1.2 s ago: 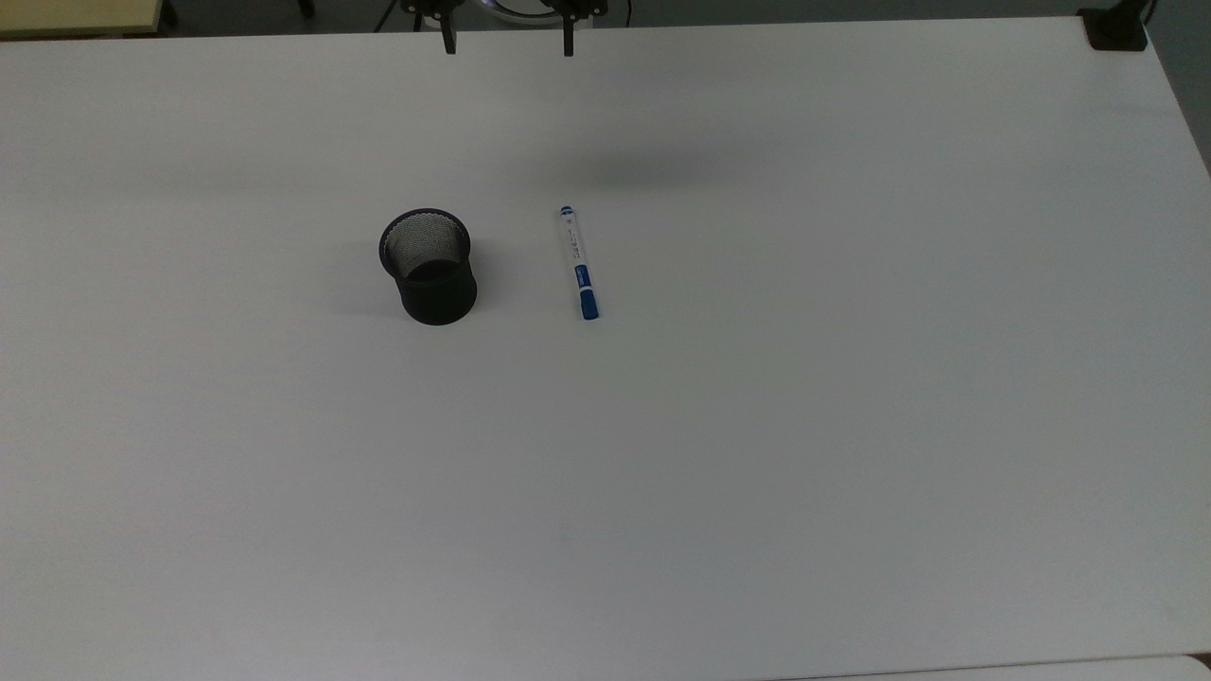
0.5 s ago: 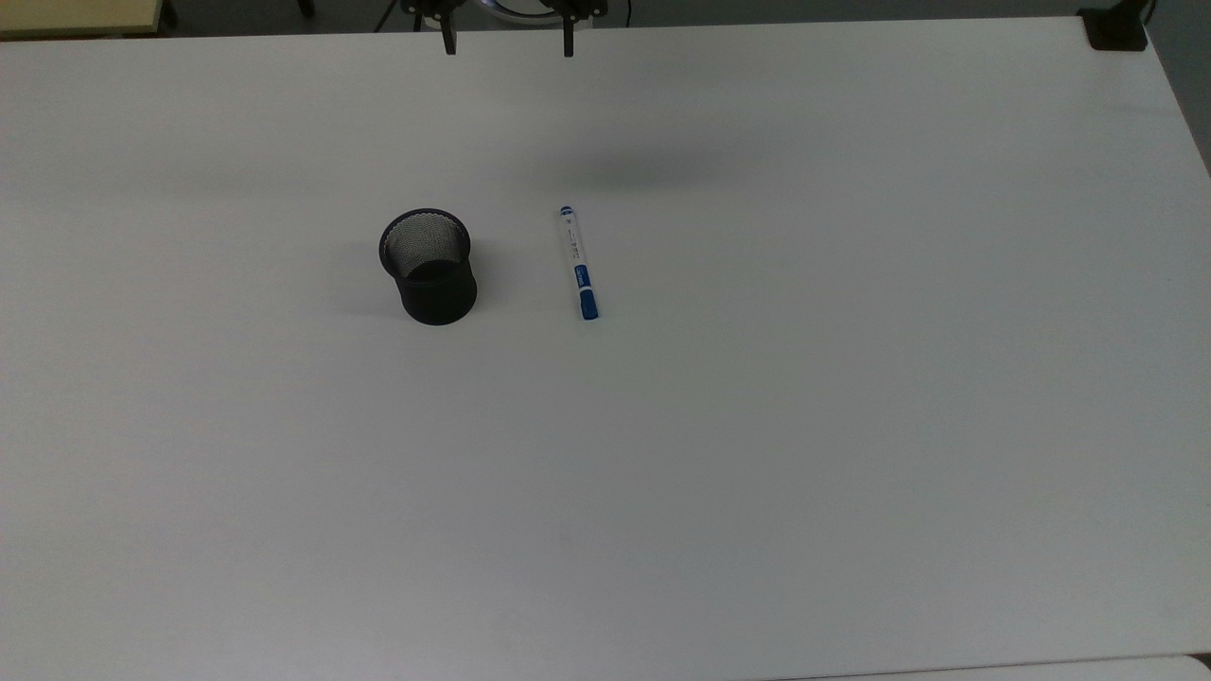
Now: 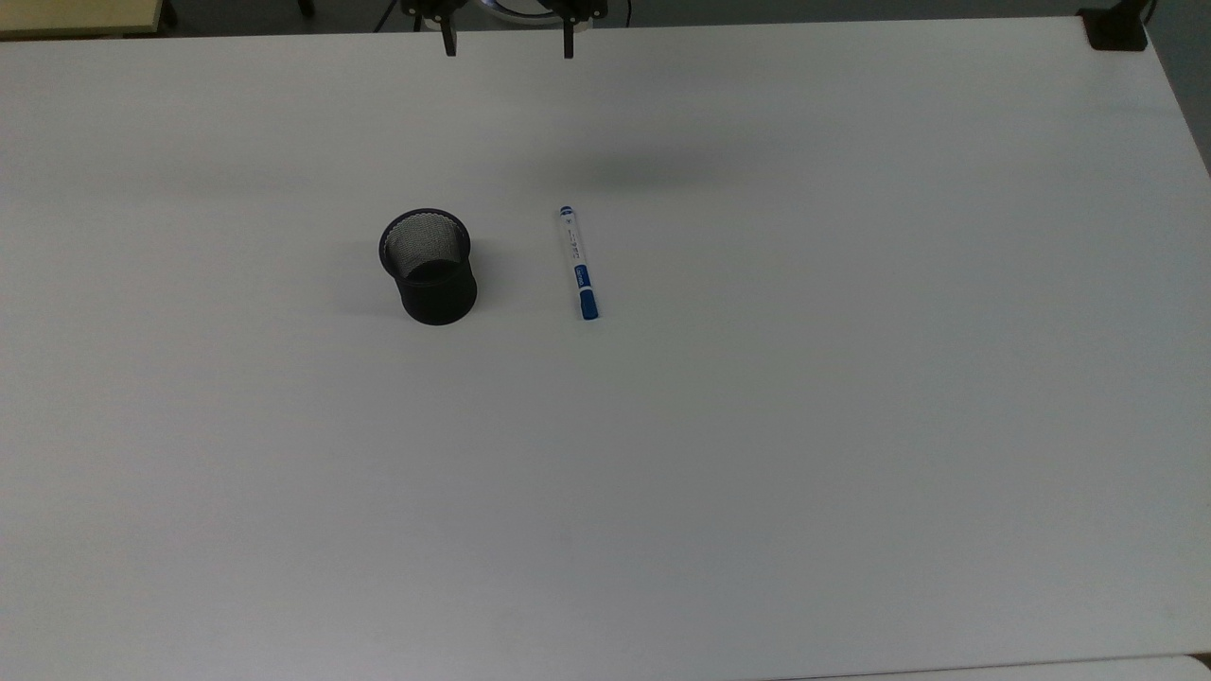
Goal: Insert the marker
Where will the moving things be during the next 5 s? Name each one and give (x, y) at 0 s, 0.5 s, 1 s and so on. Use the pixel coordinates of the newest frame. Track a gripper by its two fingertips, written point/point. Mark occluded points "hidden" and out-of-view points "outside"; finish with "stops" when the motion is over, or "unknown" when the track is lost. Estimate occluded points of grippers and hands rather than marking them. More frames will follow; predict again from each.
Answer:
blue and white marker: (577, 263) (577, 263) (577, 263) (577, 263) (577, 263) (577, 263) (582, 262) (594, 261) (596, 264) (539, 244) (438, 233)
black two-finger gripper: (450, 55)/(568, 57) (476, 84)/(588, 82) (511, 153)/(614, 142) (538, 237)/(624, 223) (556, 282)/(621, 272) (575, 303)/(615, 296) (581, 307)/(610, 302) (587, 308)/(607, 306) (585, 310)/(607, 308) (525, 285)/(549, 285) (424, 268)/(450, 268)

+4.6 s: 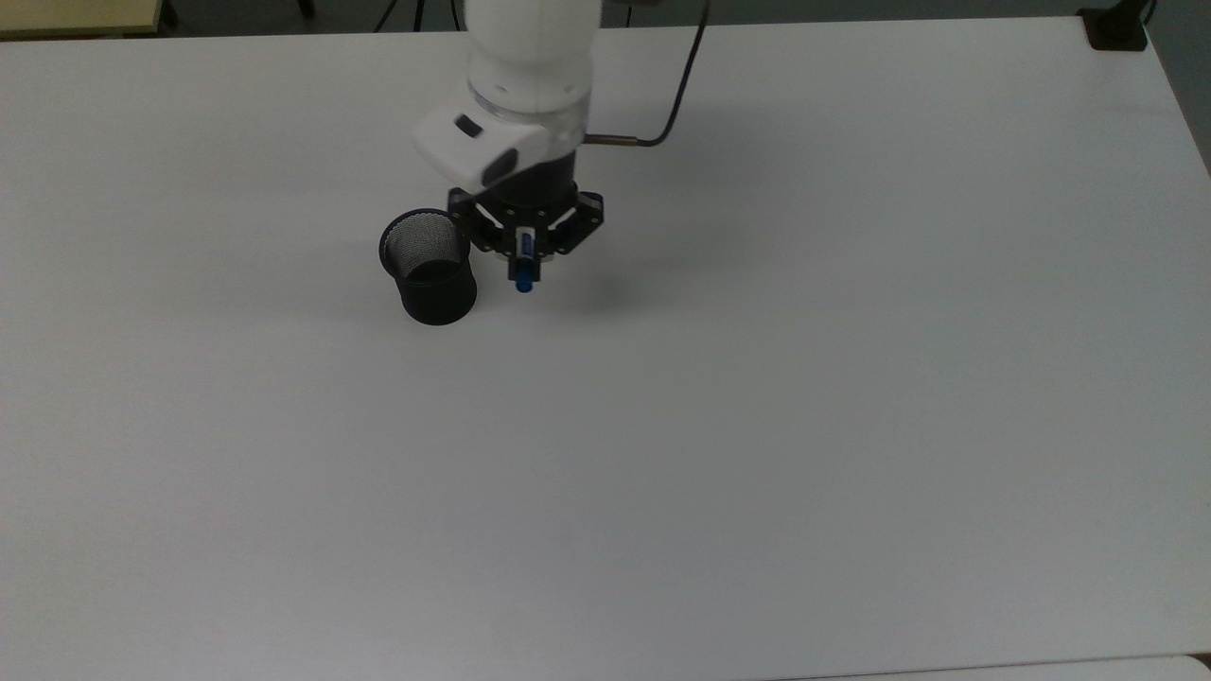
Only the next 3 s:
blue and white marker: (528, 240) (419, 231) (407, 250) (408, 256) (424, 265) stops
black two-finger gripper: (513, 280)/(537, 280) (405, 265)/(432, 265) (392, 282)/(418, 282) (389, 282)/(417, 283) (342, 258)/(435, 270) (432, 209)/(539, 220) (471, 110)/(586, 120)

